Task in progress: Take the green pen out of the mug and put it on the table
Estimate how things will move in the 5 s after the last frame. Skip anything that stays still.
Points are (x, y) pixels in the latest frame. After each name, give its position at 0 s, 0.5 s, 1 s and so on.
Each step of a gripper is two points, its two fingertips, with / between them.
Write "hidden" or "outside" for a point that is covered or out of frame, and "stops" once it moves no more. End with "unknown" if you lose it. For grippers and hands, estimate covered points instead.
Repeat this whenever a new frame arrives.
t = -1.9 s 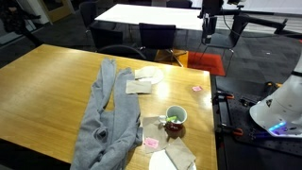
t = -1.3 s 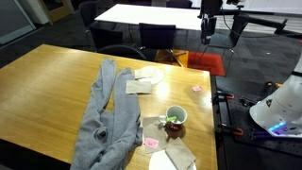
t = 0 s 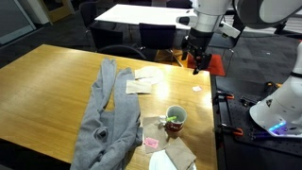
gripper: (183, 60)/(194, 73) (180, 73)/(193, 87) (180, 87)/(194, 102) (178, 96)/(193, 111) (178, 96)/(193, 111) (171, 93)/(186, 109) (173, 100)/(189, 115) (172, 101)/(186, 118) (169, 102)/(183, 118) (166, 106)/(179, 121) (165, 113)/(175, 125)

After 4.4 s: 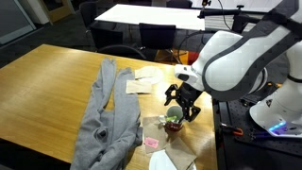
green pen: (173, 119) (172, 119) (172, 119) (173, 119) (176, 117) (179, 113) (182, 105) (184, 95) (183, 88) (183, 81) (184, 75)
gripper: (167, 105)/(180, 121) (165, 111)/(177, 125) (166, 121)/(170, 125) (168, 124)/(169, 126) (167, 121)/(168, 123) (173, 118)/(175, 119) (179, 108)/(180, 109) (175, 95)/(176, 97) (172, 83)/(172, 84) (171, 79)/(171, 80) (174, 75)/(175, 76)

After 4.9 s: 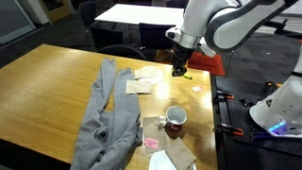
green pen: (183, 76) (189, 71) (194, 66) (197, 65) (193, 71) (188, 77) (185, 82) (182, 87) (180, 95) (178, 92) (178, 92)
gripper: (173, 75)/(174, 76) (183, 69)/(184, 70) (186, 65)/(187, 66) (186, 68)/(187, 69) (184, 75)/(184, 76) (181, 80)/(181, 81) (177, 84)/(178, 85) (176, 89)/(176, 90) (175, 90)/(176, 94) (170, 84)/(176, 93) (171, 73)/(178, 84)

